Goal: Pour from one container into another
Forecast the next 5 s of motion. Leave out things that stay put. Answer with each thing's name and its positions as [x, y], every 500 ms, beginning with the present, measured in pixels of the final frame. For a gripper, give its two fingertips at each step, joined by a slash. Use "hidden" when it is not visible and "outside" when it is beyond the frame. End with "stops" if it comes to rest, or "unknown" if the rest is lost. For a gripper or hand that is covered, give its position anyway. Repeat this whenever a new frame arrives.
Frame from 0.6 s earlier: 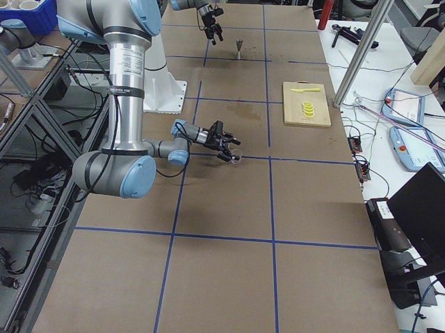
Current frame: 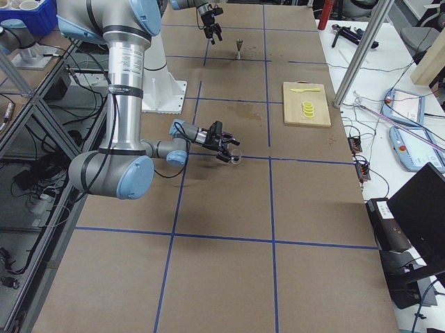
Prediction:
robot's left gripper: [219, 44]/[212, 47] [217, 42]/[210, 45] [218, 39]/[211, 42] [223, 32]/[217, 36] [245, 15]/[237, 21] [260, 5]/[252, 13] outside/[266, 1] outside outside stops
robot's right gripper: [240, 145]/[239, 160] [227, 145]/[227, 159] [211, 147]/[212, 161] [198, 139]/[198, 154] [199, 133]/[198, 149] [214, 128]/[215, 145] [228, 140]/[234, 158] [237, 167]/[245, 190] [241, 184]/[248, 207] [248, 199]/[252, 223] [247, 203]/[249, 227]

